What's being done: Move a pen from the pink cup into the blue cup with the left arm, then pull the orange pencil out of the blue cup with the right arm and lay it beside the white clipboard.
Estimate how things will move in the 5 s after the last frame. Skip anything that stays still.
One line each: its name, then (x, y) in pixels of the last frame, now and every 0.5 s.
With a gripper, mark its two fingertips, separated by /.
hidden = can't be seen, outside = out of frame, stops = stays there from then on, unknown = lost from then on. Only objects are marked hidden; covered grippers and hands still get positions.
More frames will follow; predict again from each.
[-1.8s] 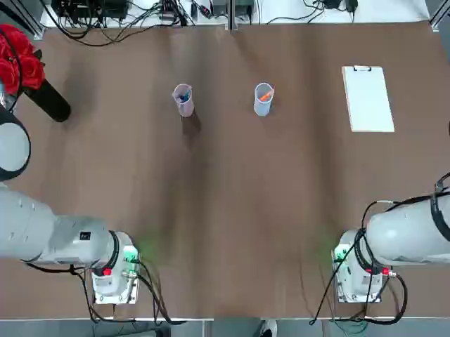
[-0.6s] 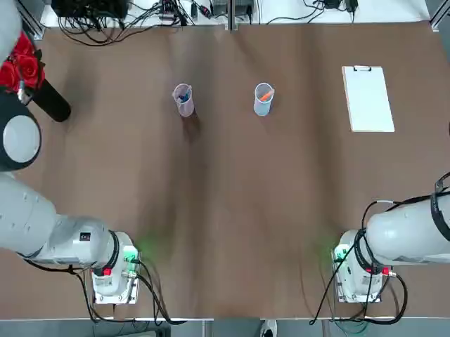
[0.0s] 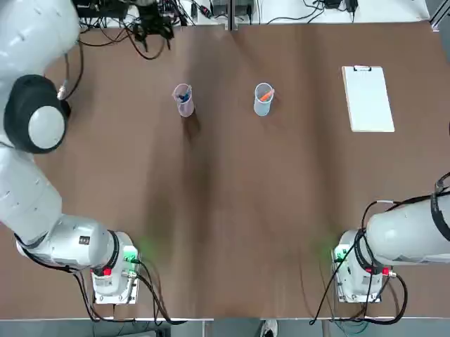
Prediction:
blue pen: (186, 99) (186, 99) (186, 99) (186, 99) (186, 99) (186, 98) (186, 98) (186, 97) (186, 91) (187, 82) (187, 72)
left gripper: (147, 52)/(169, 49) (172, 70)/(193, 69) (180, 85)/(198, 84) (182, 88)/(196, 89) (183, 91)/(194, 92) (185, 92)/(193, 93) (185, 91)/(193, 92) (186, 90)/(192, 91) (185, 83)/(192, 84) (185, 73)/(191, 74) (185, 62)/(191, 63)

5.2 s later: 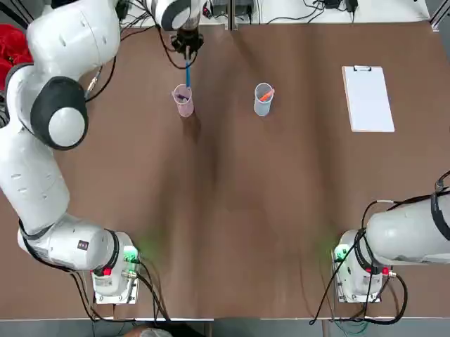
blue pen: (188, 68) (213, 62) (247, 67) (252, 78) (258, 89) (261, 96) stops
left gripper: (185, 58)/(191, 59) (209, 50)/(214, 50) (242, 58)/(247, 56) (246, 65)/(253, 62) (249, 73)/(258, 68) (238, 68)/(251, 61) (205, 45)/(224, 35) outside outside outside outside
right gripper: outside outside outside outside outside (388, 5)/(414, 9) (380, 11)/(403, 20) (358, 32)/(376, 46) (321, 55)/(335, 72) (292, 68)/(305, 86) (281, 76)/(293, 92)

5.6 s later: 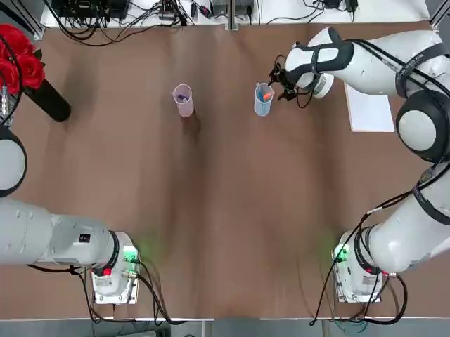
orange pencil: (266, 98) (266, 98) (266, 98) (266, 98) (266, 97) (266, 97) (266, 96) (269, 92) (274, 85) (279, 78) (295, 77)
right gripper: (269, 85)/(278, 99) (268, 87)/(276, 99) (268, 89)/(276, 98) (269, 90)/(275, 98) (269, 91)/(274, 97) (269, 91)/(273, 96) (269, 91)/(272, 96) (272, 87)/(275, 91) (277, 79)/(280, 83) (282, 71)/(286, 75) (299, 69)/(303, 73)

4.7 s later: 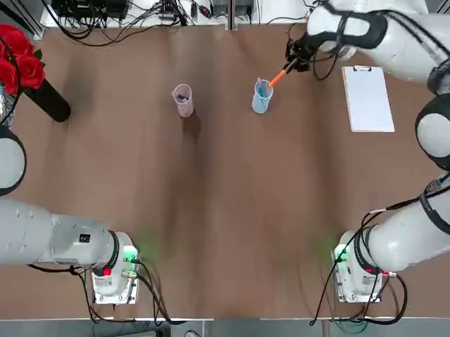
orange pencil: (281, 75) (305, 79) (325, 87) (334, 98) stops
right gripper: (284, 68)/(288, 72) (308, 69)/(313, 73) (327, 75)/(332, 78) (335, 86)/(340, 87) (332, 85)/(337, 86) (327, 85)/(332, 85) (325, 85)/(331, 85) (330, 77)/(339, 78) (351, 47)/(366, 47) (372, 17)/(394, 17) (388, 6)/(414, 5)

